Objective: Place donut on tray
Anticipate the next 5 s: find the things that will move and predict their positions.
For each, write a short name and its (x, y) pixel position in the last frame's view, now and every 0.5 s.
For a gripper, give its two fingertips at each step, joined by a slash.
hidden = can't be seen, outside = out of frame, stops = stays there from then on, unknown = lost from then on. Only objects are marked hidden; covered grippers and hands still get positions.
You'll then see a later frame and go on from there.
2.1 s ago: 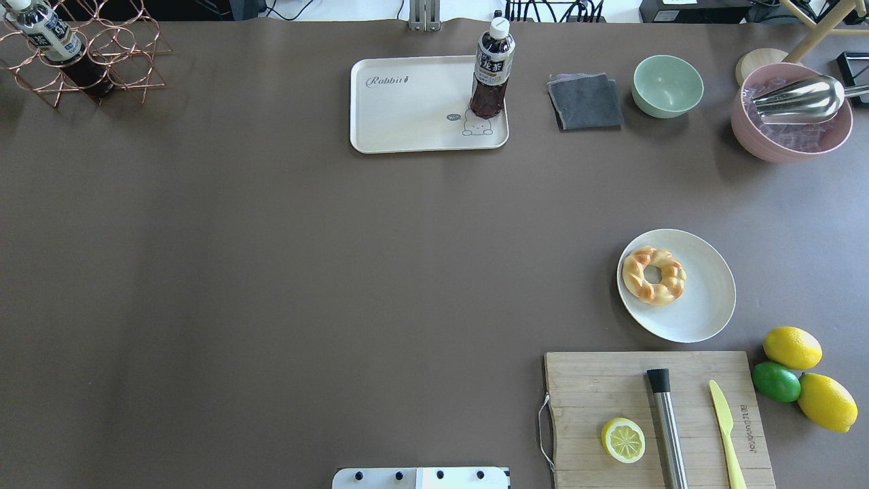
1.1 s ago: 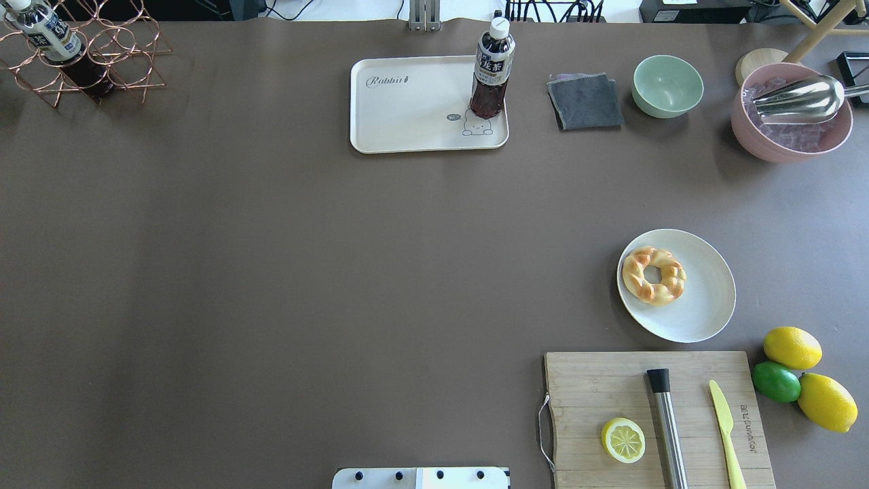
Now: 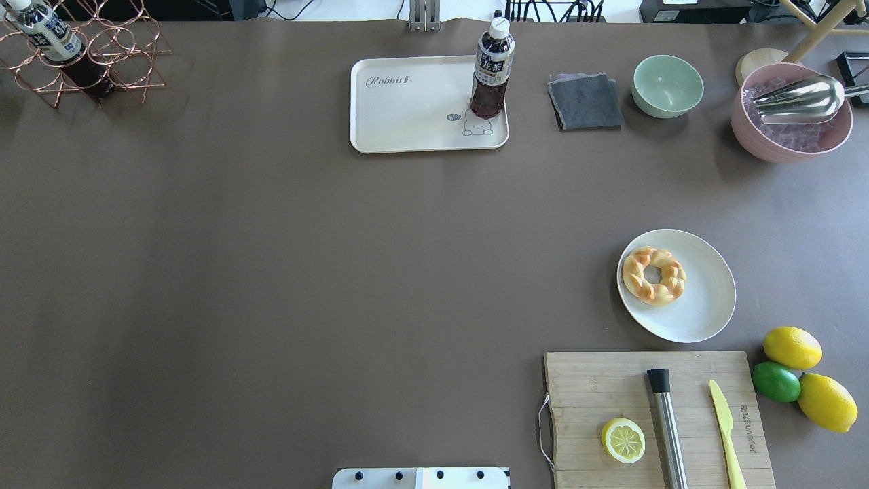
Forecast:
white round plate: (676, 285) (676, 285) (676, 285) (676, 285) (676, 285) (676, 285) (666, 274) (612, 248) (540, 218) (467, 187) (392, 185)
golden braided donut: (654, 276) (654, 276) (654, 276) (654, 276) (654, 276) (654, 276) (644, 264) (593, 237) (526, 205) (458, 173) (388, 168)
robot's left gripper: outside outside outside outside outside outside outside outside outside outside/(5, 99) (66, 121)/(110, 93)
robot's right gripper: outside (866, 173)/outside (777, 211)/(825, 216) (723, 249)/(767, 257) (702, 263)/(740, 271) (704, 272)/(729, 277) (712, 274)/(715, 275) (696, 266)/(698, 266) (630, 229)/(632, 230) (529, 203)/(530, 204) (431, 206)/(433, 207)

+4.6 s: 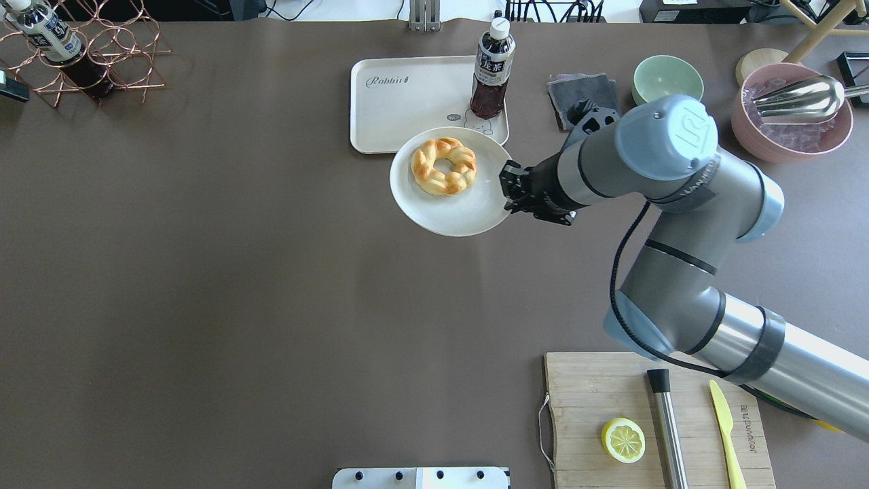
white round plate: (452, 181) (375, 186) (301, 190) (258, 188) (247, 183) (246, 183) (246, 183) (246, 183) (248, 184) (250, 184) (269, 153)
golden braided donut: (444, 166) (372, 169) (303, 171) (263, 168) (252, 164) (251, 163) (251, 163) (252, 163) (253, 165) (256, 167) (270, 139)
robot's left gripper: outside/(25, 96) (88, 123)/(132, 95) (148, 147)/(194, 123) (167, 169)/(214, 149) (165, 188)/(195, 179) (170, 189)/(191, 183) (176, 191)/(192, 186) (181, 193)/(195, 189) (187, 192)/(189, 191) (187, 192)/(189, 192) (204, 177)/(205, 176)
robot's right gripper: (506, 202)/(507, 203) (422, 208)/(424, 209) (360, 215)/(362, 216) (318, 211)/(320, 213) (313, 207)/(315, 209) (312, 206)/(314, 208) (312, 207)/(314, 209) (311, 207)/(313, 208) (312, 207)/(314, 208) (303, 194)/(320, 206) (320, 159)/(373, 192)

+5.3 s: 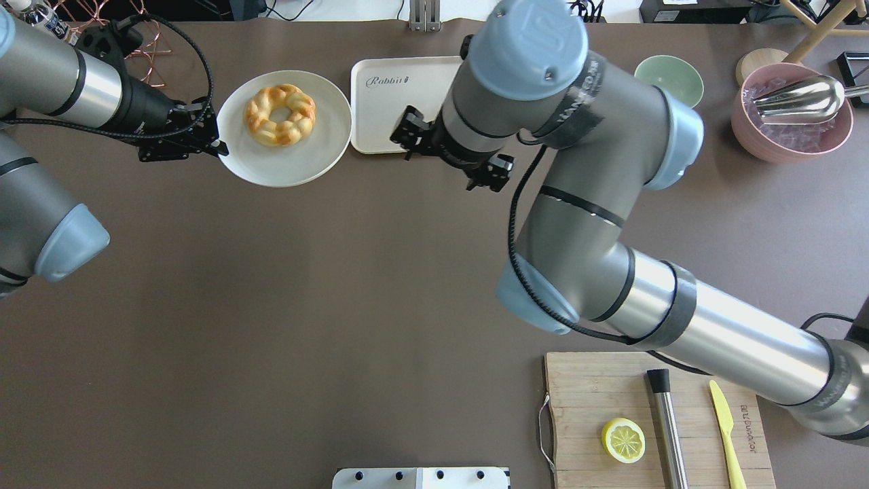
white round plate: (284, 128) (328, 75) (377, 63) (404, 70) (411, 80) (412, 86) stops
golden braided donut: (280, 115) (316, 65) (366, 55) (394, 62) (402, 73) (404, 78) (405, 84) stops
robot's left gripper: (221, 152)/(222, 151) (273, 101)/(275, 100) (334, 85)/(335, 85) (357, 94)/(358, 93) (360, 106)/(378, 96) (240, 126)/(285, 117) (55, 134)/(102, 141) outside outside outside outside
robot's right gripper: (402, 152)/(458, 180) (564, 130)/(620, 140) (704, 119)/(757, 117) (776, 119)/(825, 111) (794, 123)/(843, 114) (829, 127)/outside outside outside outside outside outside

